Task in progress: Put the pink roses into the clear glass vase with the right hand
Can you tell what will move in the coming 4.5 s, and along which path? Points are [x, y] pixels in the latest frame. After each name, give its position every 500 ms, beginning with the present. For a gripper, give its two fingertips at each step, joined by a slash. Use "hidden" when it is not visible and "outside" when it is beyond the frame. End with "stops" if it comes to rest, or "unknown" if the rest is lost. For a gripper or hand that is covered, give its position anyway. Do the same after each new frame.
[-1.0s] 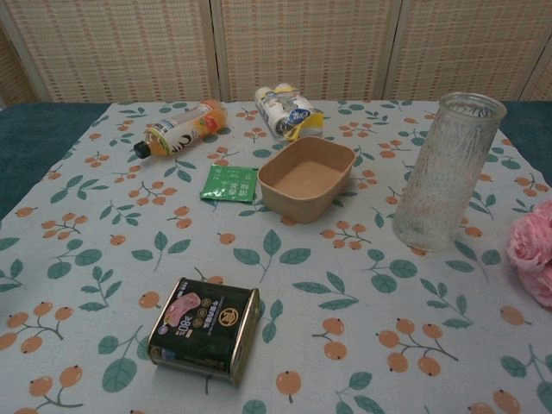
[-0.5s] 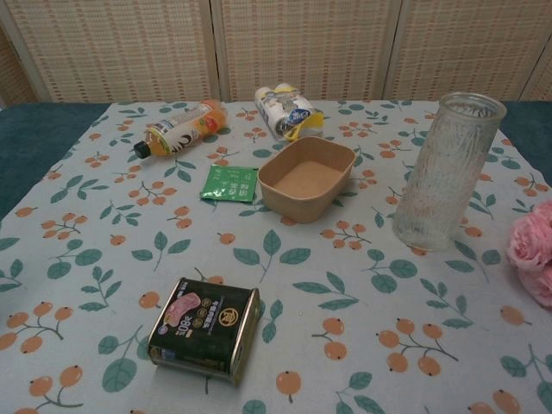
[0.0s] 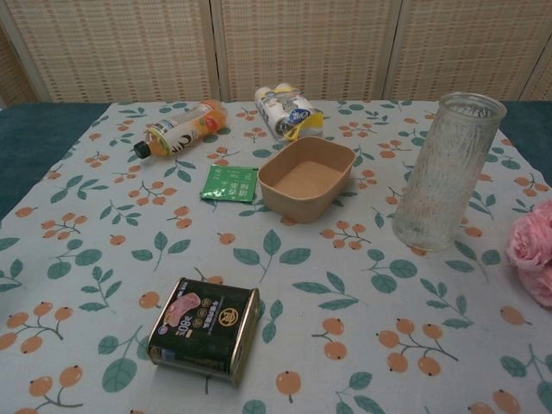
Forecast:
pink rose bouquet: [533, 254] [532, 254] [528, 248] [532, 148] [530, 41] [506, 24] [502, 41] [500, 53] [483, 57] [480, 55]
right gripper: outside outside outside outside outside outside [504, 16]/[509, 9] [496, 60]/[502, 52] [509, 81]/[504, 59] outside

